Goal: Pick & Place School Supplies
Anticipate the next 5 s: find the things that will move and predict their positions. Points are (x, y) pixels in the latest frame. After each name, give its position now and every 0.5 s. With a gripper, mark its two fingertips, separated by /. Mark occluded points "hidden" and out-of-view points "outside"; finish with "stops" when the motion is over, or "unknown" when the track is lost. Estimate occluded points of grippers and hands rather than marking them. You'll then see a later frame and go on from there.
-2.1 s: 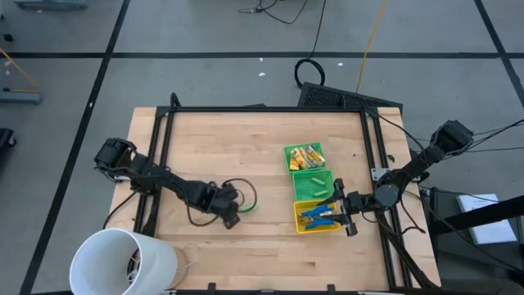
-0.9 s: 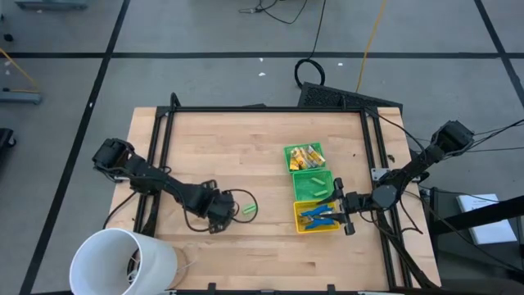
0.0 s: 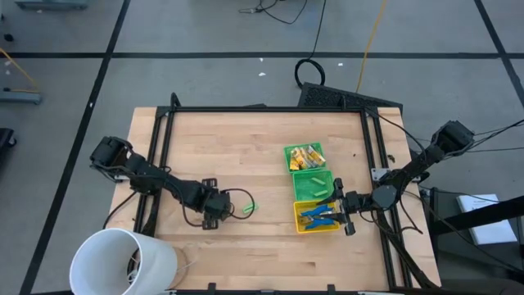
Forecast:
light green battery pack: hidden hidden (252, 196) (268, 181) (266, 174) (264, 170) stops
robot's left gripper: (218, 201)/(218, 212) (223, 203)/(223, 207) (254, 191)/(254, 195) (271, 181)/(272, 186) (264, 168)/(264, 172) (263, 165)/(263, 169) (264, 165)/(264, 168) (267, 163)/(267, 167) (267, 163)/(267, 167) (267, 164)/(267, 168) (267, 168)/(268, 173)
robot's right gripper: (318, 216)/(316, 205) (318, 216)/(316, 205) (318, 215)/(316, 205) (315, 207)/(315, 197) (294, 180)/(296, 172) (272, 176)/(275, 167) (268, 170)/(272, 160) (268, 170)/(271, 161) (267, 169)/(270, 163) (268, 167)/(268, 164) (268, 169)/(268, 168)

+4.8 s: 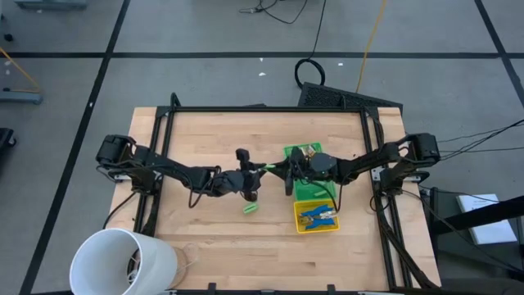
light green battery pack: (269, 166) (268, 174) (273, 179) (299, 186) (310, 187) (313, 184) stops
light green battery pack: (250, 208) (250, 208) hidden hidden hidden hidden (250, 210) (250, 209) (249, 209) (263, 194) (279, 179)
robot's left gripper: (267, 166)/(268, 170) (267, 171)/(267, 177) (265, 172)/(270, 190) (263, 177)/(267, 194) (266, 175)/(270, 191) (260, 185)/(263, 201) (248, 201)/(252, 217) (245, 201)/(249, 216) (246, 205)/(247, 210) (260, 184)/(260, 189) (279, 175)/(278, 178)
robot's right gripper: (268, 166)/(268, 165) (268, 175)/(268, 173) (273, 180)/(273, 178) (304, 191)/(304, 189) (311, 190)/(311, 187) (311, 192)/(311, 185) (312, 198)/(311, 186) (312, 198)/(311, 186) (312, 198)/(311, 187) (309, 184)/(312, 174) (292, 183)/(294, 174)

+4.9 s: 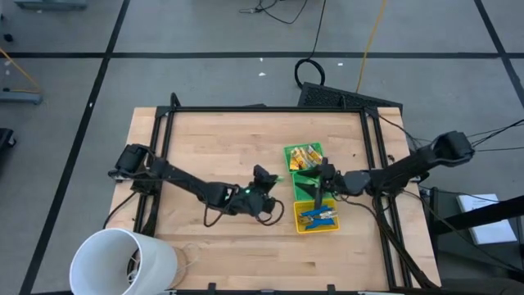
light green battery pack: (278, 179) (283, 179) (284, 179) (286, 178) (296, 181) (315, 187) (315, 186) (305, 188) stops
robot's left gripper: (277, 176)/(276, 179) (283, 176)/(282, 179) (283, 175)/(283, 178) (282, 175)/(284, 182) (264, 179)/(268, 198) (237, 167)/(242, 184) (232, 164)/(237, 180) (232, 164)/(237, 180) (230, 164)/(235, 181) (222, 162)/(225, 178) (216, 162)/(218, 177)
robot's right gripper: (296, 182)/(298, 173) (283, 182)/(284, 174) (277, 182)/(278, 176) (277, 180)/(278, 179) (293, 181)/(293, 179) (311, 189)/(311, 187) (312, 189)/(312, 186) (312, 188)/(312, 182) (315, 194)/(313, 185) (323, 190)/(321, 180) (330, 188)/(328, 178)

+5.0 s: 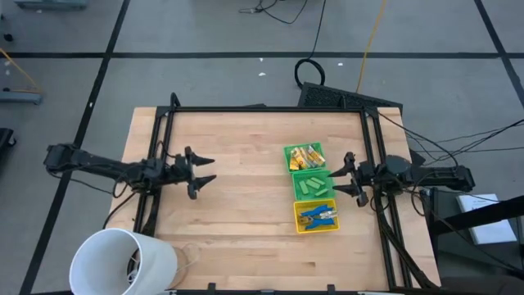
robot's left gripper: (216, 161)/(218, 176) (210, 164)/(211, 179) (208, 167)/(207, 182) stops
robot's right gripper: (331, 188)/(328, 178) (331, 189)/(328, 179) (328, 181)/(327, 171) (330, 177)/(329, 167) stops

